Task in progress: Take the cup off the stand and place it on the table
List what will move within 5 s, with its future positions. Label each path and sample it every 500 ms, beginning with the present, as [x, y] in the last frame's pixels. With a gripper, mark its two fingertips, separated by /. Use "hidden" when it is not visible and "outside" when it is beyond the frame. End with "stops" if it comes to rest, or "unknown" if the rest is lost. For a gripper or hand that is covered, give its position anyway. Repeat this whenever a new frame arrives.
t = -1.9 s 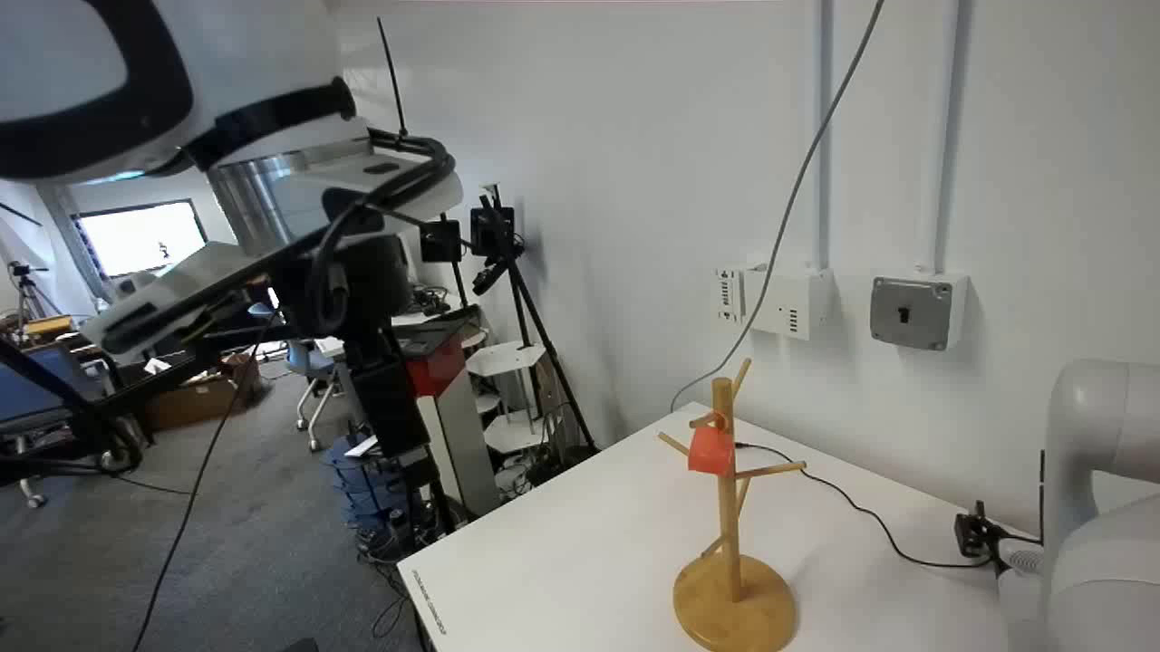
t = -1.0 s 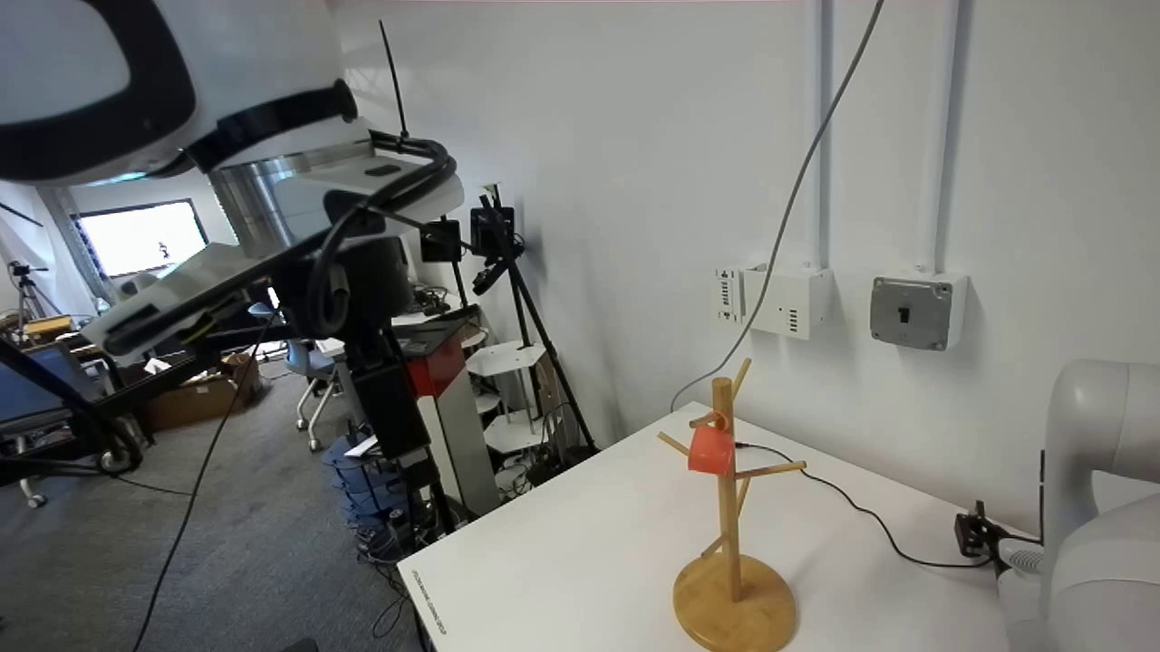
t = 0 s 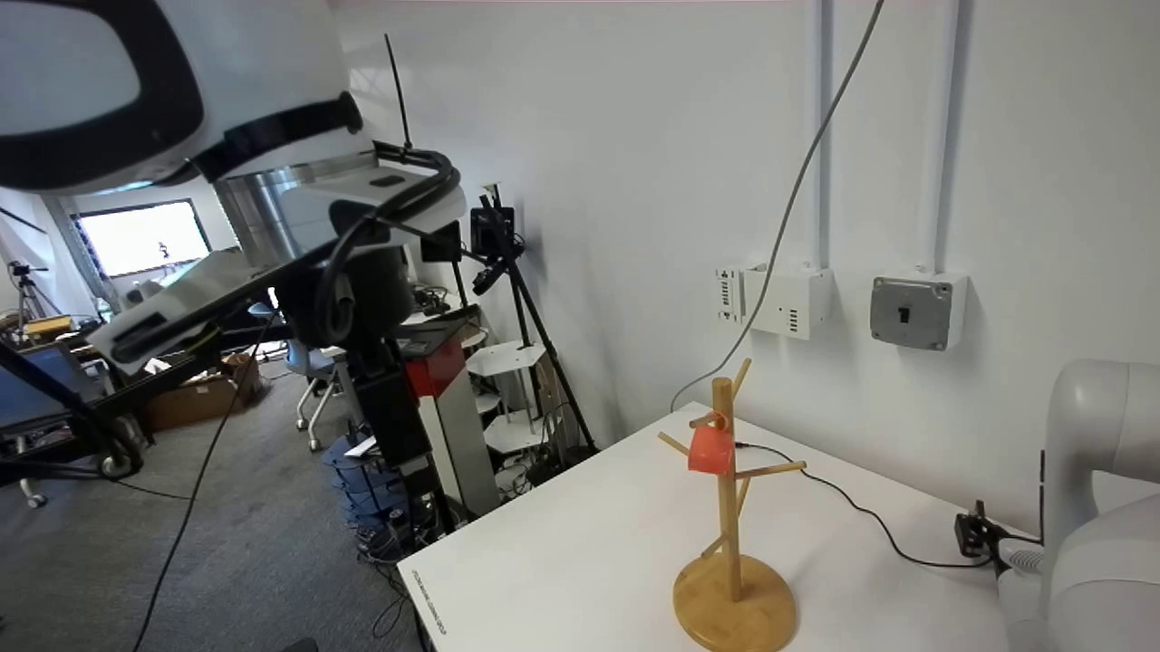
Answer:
gripper: [424, 489]/[406, 432] [454, 515]/[418, 461] [527, 514]/[477, 468] [572, 478]/[517, 447] [580, 473]/[524, 444] [585, 469]/[532, 441] [614, 451]/[566, 422] [615, 461]/[569, 429] [614, 464]/[568, 432] [605, 460]/[566, 432] [609, 465]/[577, 434]

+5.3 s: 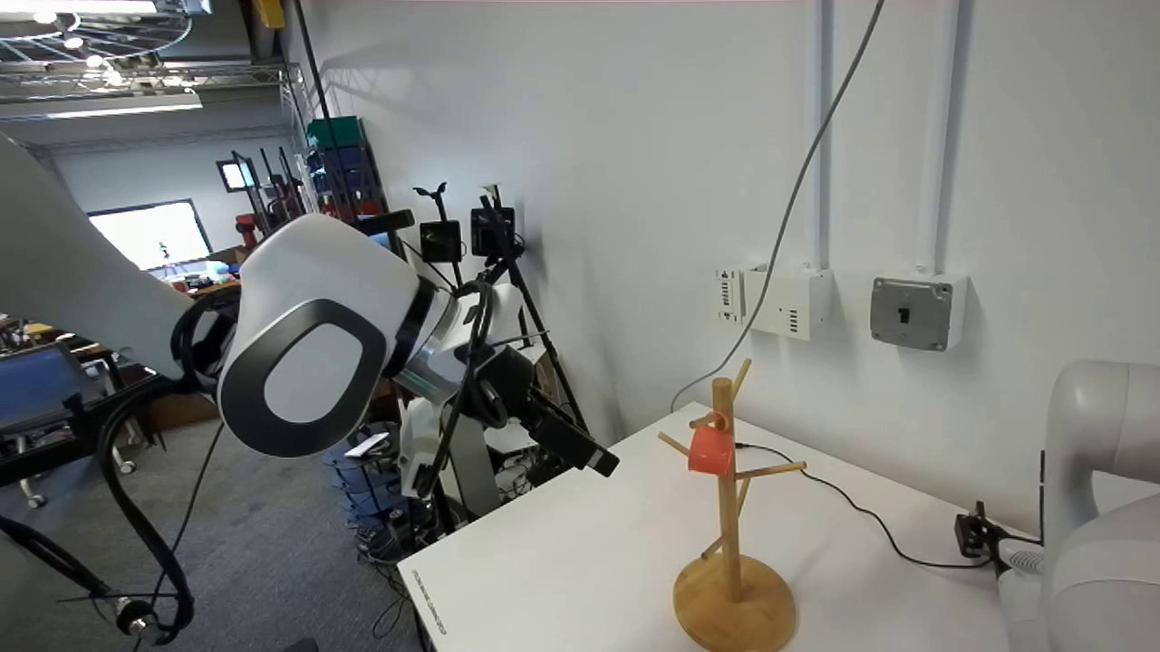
gripper: [610, 465]/[577, 434] [614, 466]/[582, 433] [631, 459]/[600, 427] [641, 448]/[611, 417] [647, 468]/[618, 436] [662, 473]/[631, 443] [681, 475]/[652, 443] [705, 479]/[676, 444] [702, 479]/[672, 446] [707, 474]/[676, 443] [713, 480]/[681, 448]

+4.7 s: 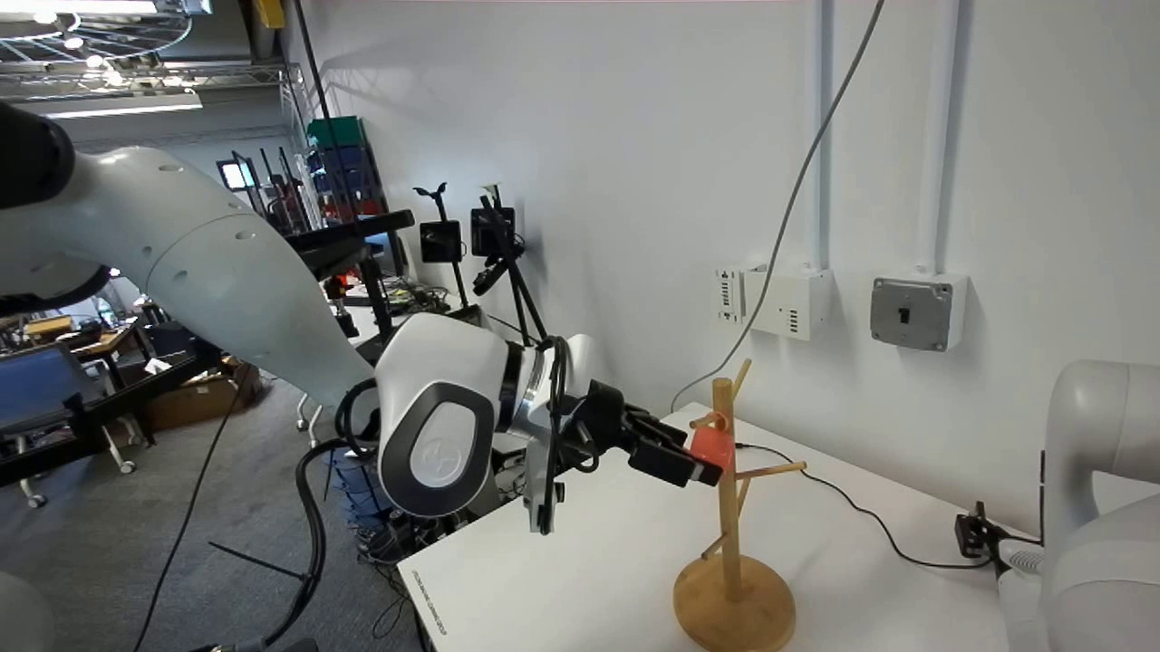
orange cup: [710, 449] [710, 449] [705, 444] [702, 440] [704, 440] [707, 439] [709, 443] [701, 449] [695, 454] [689, 460] [684, 462]
gripper: [712, 476]/[681, 444] [711, 479]/[685, 453] [704, 470]/[696, 463] [705, 458]/[703, 456] [706, 459]/[704, 457] [710, 458]/[708, 455] [713, 462]/[711, 460] [703, 473]/[701, 471] [699, 473]/[696, 470] [692, 486]/[689, 483] [685, 487]/[683, 484]

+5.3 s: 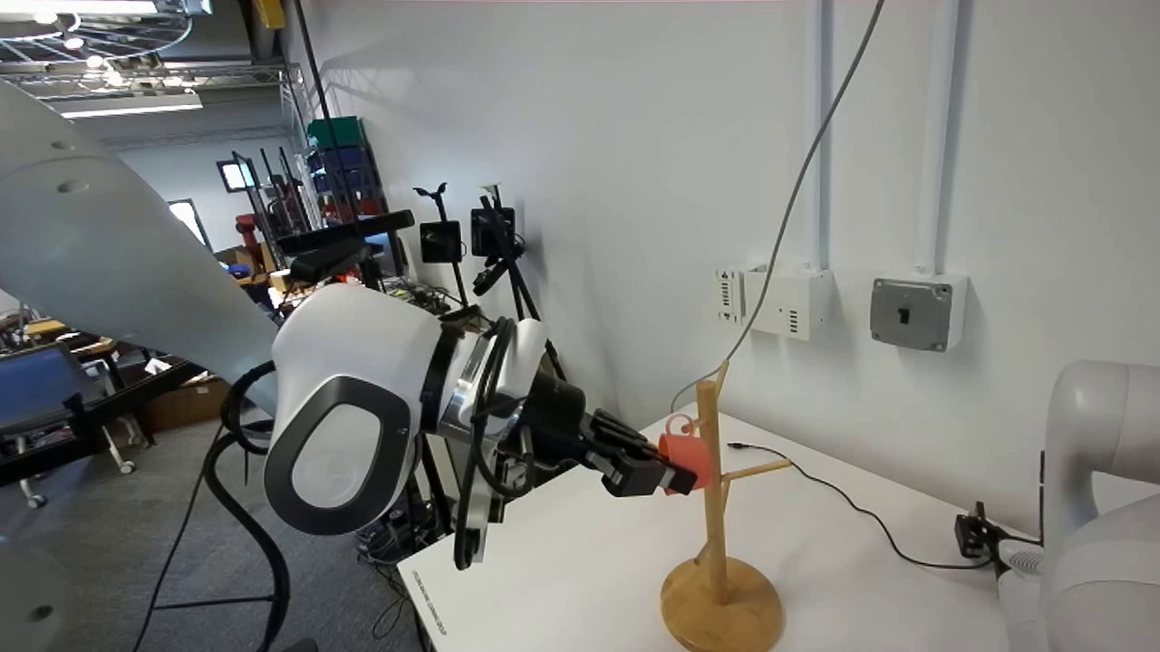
orange cup: [683, 458] [690, 457] [701, 456] [693, 494] [627, 534] [594, 545] [562, 556] [541, 566] [548, 573] [562, 583] [564, 596]
gripper: [687, 483]/[685, 480] [692, 482]/[690, 479] [704, 482]/[701, 479] [699, 523]/[696, 518] [630, 564]/[628, 559] [566, 577]/[564, 573] [541, 589]/[539, 585] [545, 588]/[543, 584] [549, 594]/[547, 590] [565, 607]/[564, 603] [564, 617]/[563, 613]

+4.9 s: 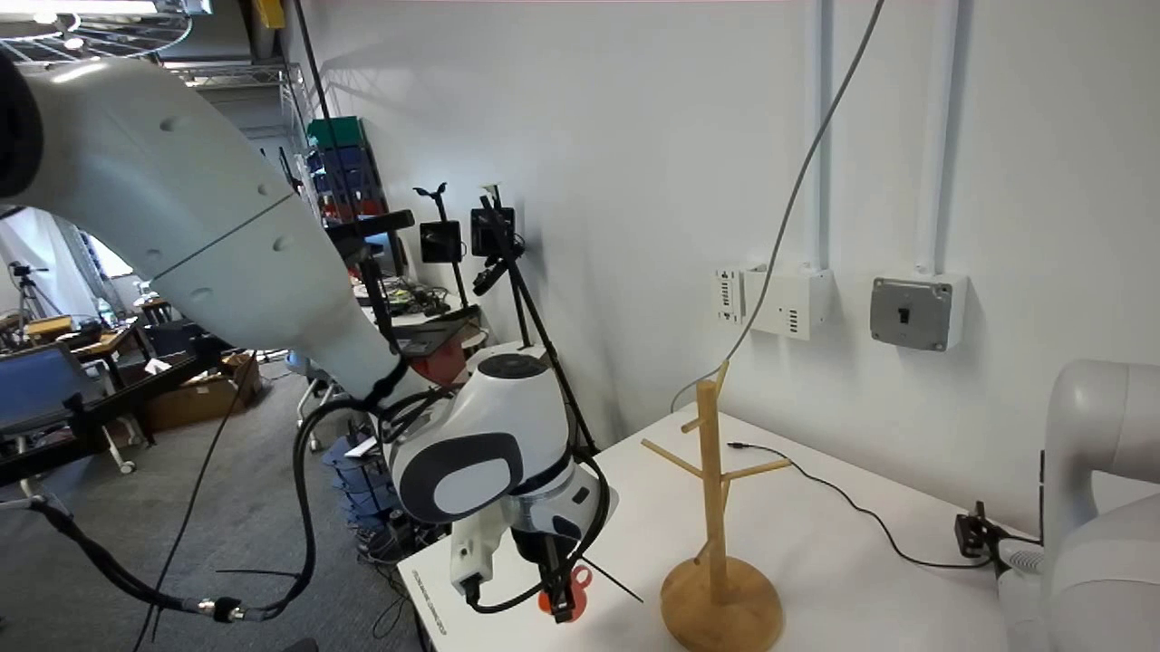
orange cup: [564, 596] [565, 598] [562, 610] [562, 608] [562, 607] [565, 610] [574, 615] stops
gripper: [563, 618]/[562, 613] [565, 618]/[564, 614] [559, 630]/[559, 626] [559, 625]/[558, 621] [559, 625]/[558, 621] [557, 625]/[556, 620] [574, 637]/[573, 614] [571, 641]/[568, 586] [577, 587]/[563, 539] [596, 530]/[573, 490] [632, 487]/[600, 451]

